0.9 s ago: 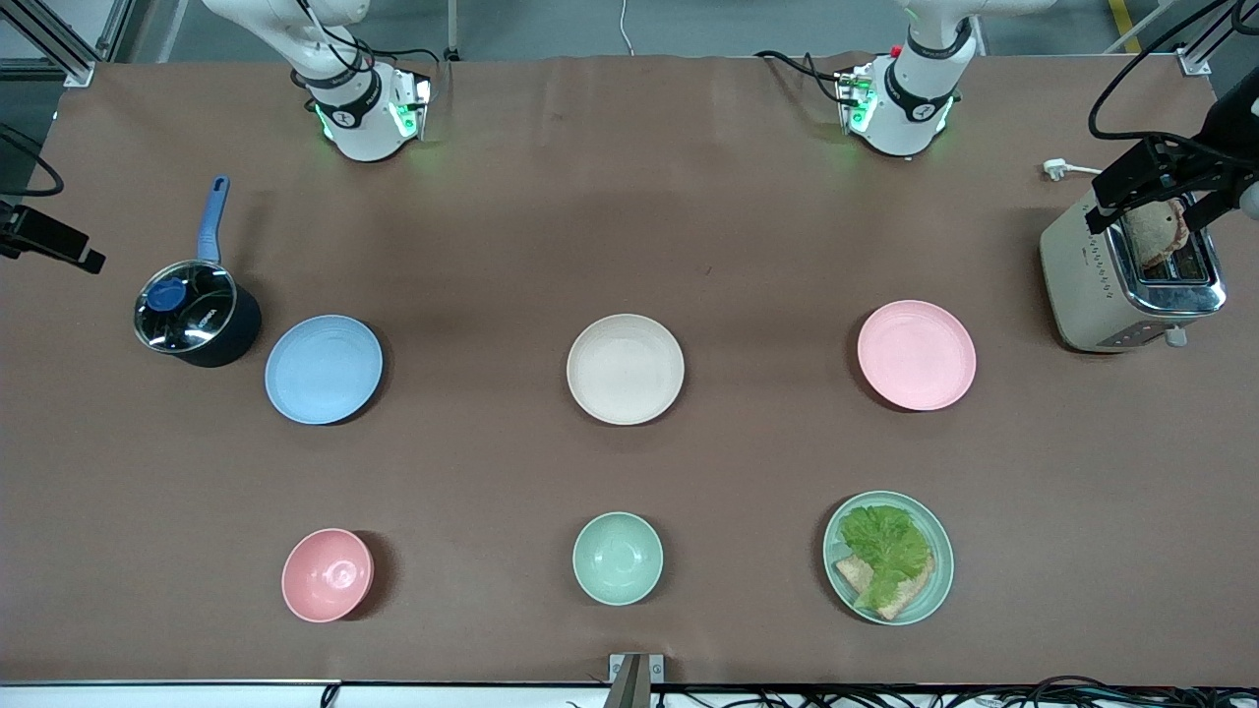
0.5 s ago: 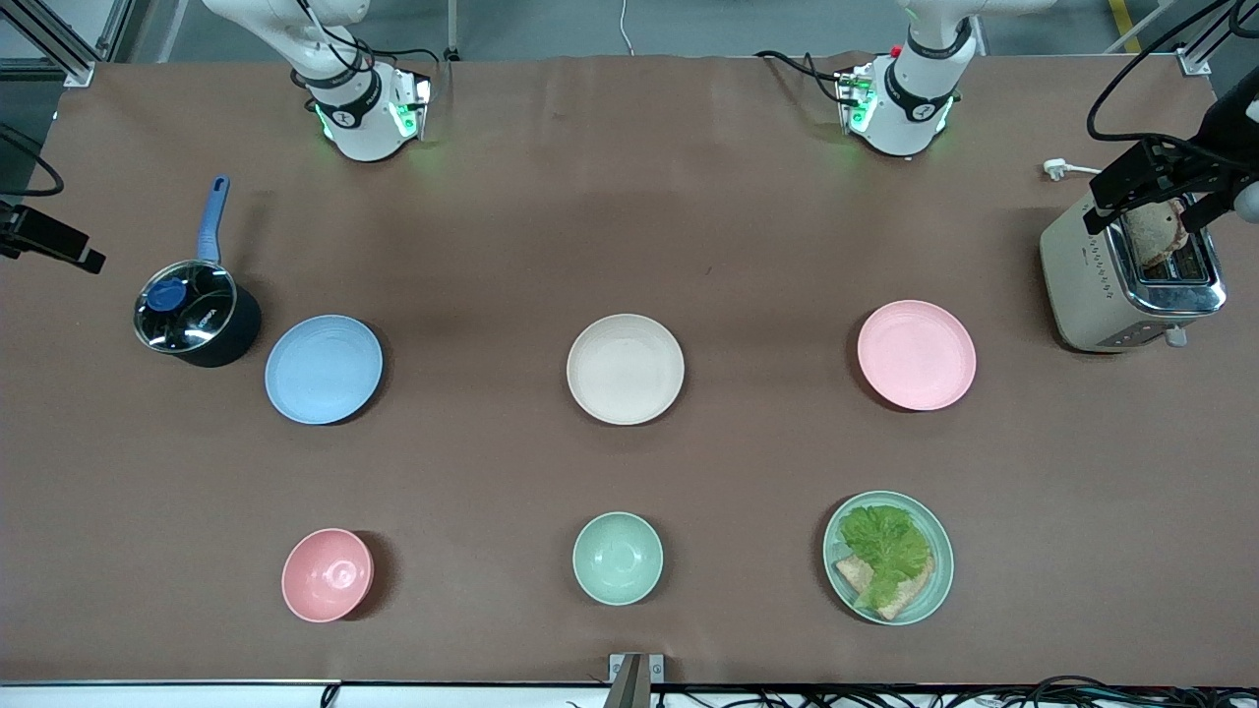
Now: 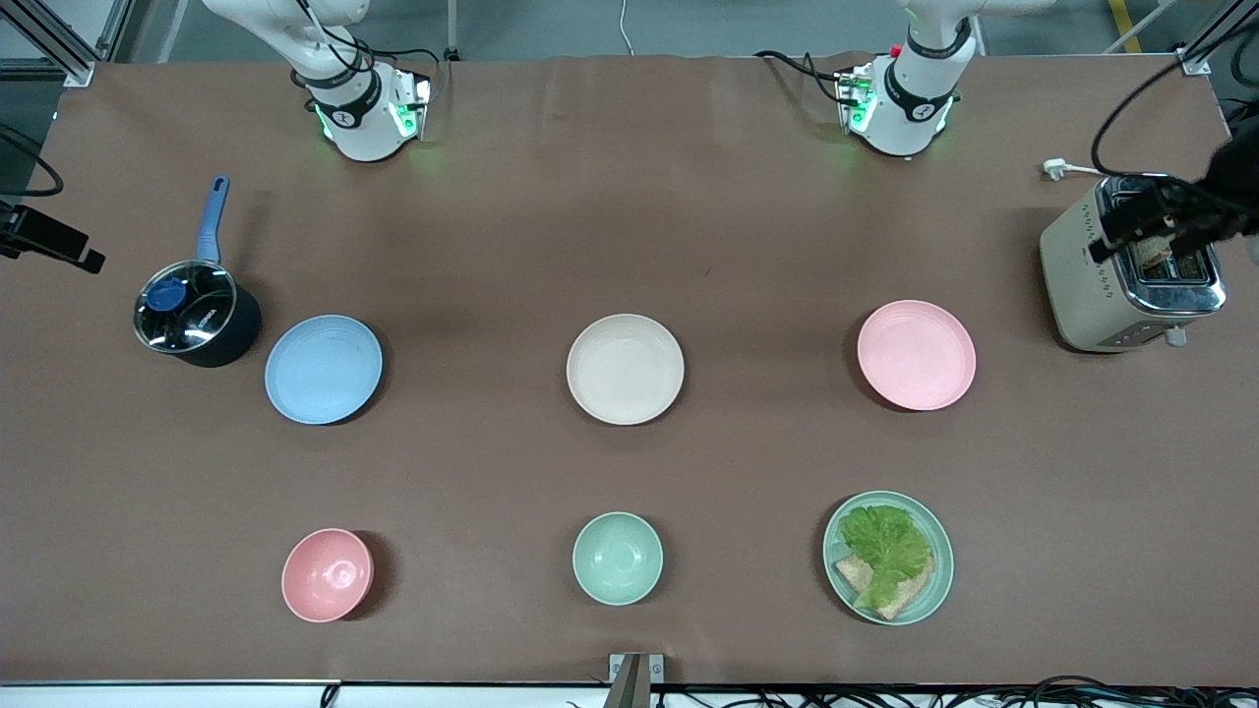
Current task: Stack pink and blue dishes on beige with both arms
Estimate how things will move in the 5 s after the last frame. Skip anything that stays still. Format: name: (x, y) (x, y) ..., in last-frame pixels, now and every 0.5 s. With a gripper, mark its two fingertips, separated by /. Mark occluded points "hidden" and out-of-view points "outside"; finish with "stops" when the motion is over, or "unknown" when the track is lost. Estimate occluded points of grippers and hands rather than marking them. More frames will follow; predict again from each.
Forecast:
pink plate: (917, 354) (917, 354) (917, 354) (917, 354) (915, 354) (915, 361) (797, 347) (701, 342) (651, 351) (623, 357) (625, 360)
blue plate: (323, 370) (323, 370) (323, 370) (323, 370) (323, 370) (323, 370) (315, 372) (327, 368) (364, 357) (411, 353) (474, 359)
robot's left gripper: (1097, 257)/(1171, 253) (1061, 340)/(1121, 342) (984, 367)/(1033, 376) (956, 362)/(996, 371) (959, 360)/(969, 362) (967, 367)/(969, 368) (896, 360)/(899, 361) (719, 342)/(721, 343) (668, 345)/(670, 346) (675, 354)/(679, 355) (661, 363)/(697, 368)
robot's right gripper: (24, 251)/(99, 265) (39, 264)/(112, 274) (149, 345)/(201, 342) (219, 375)/(259, 366) (254, 375)/(282, 368) (275, 368)/(289, 365) (285, 366)/(287, 365) (241, 357)/(243, 357) (278, 342)/(280, 342) (351, 338)/(353, 339) (406, 341)/(409, 342)

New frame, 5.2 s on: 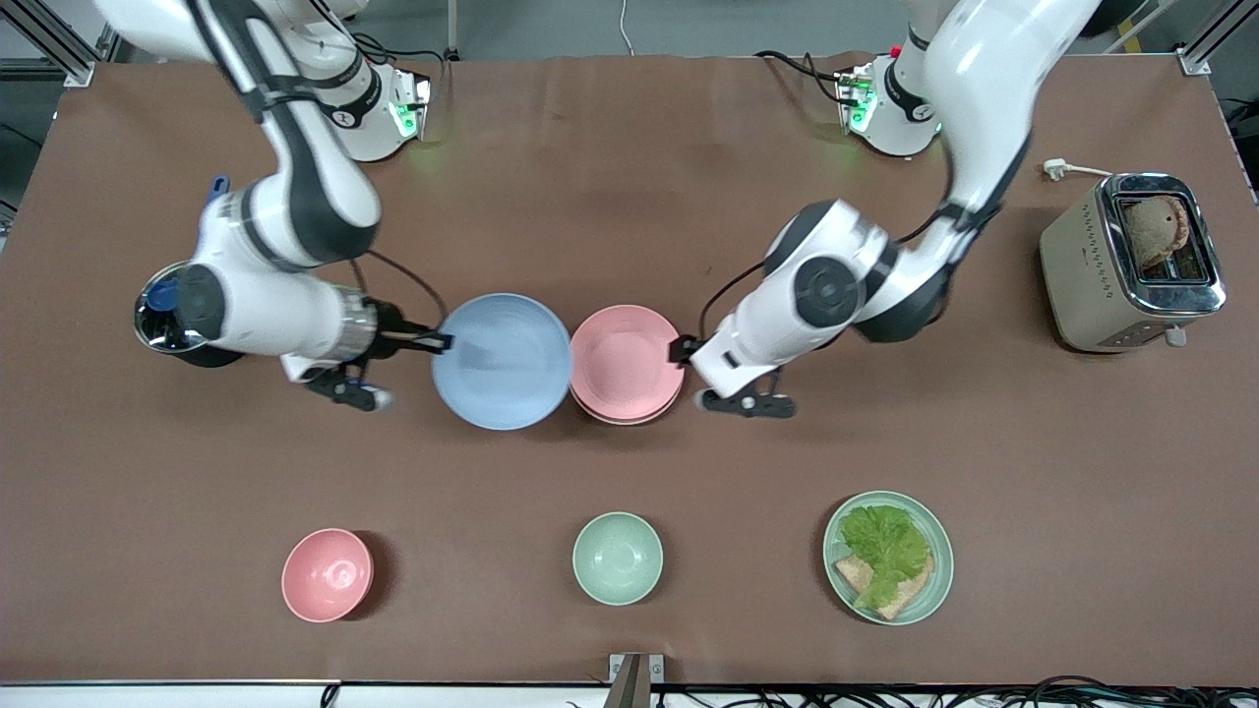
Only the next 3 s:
blue plate: (502, 362) (546, 359) (590, 356) (621, 356) stops
robot's left gripper: (680, 362)/(733, 368) (883, 343)/(954, 342) (1069, 260)/(1157, 259) (1110, 217)/(1202, 214) (1092, 230)/(1179, 225) (1102, 232)/(1189, 226) (1109, 225)/(1200, 224)
robot's right gripper: (444, 340)/(447, 341) (546, 333)/(548, 333) (567, 336)/(569, 337) (569, 334)/(579, 337) (501, 344)/(548, 351) (262, 320)/(324, 337) (62, 263)/(132, 286)

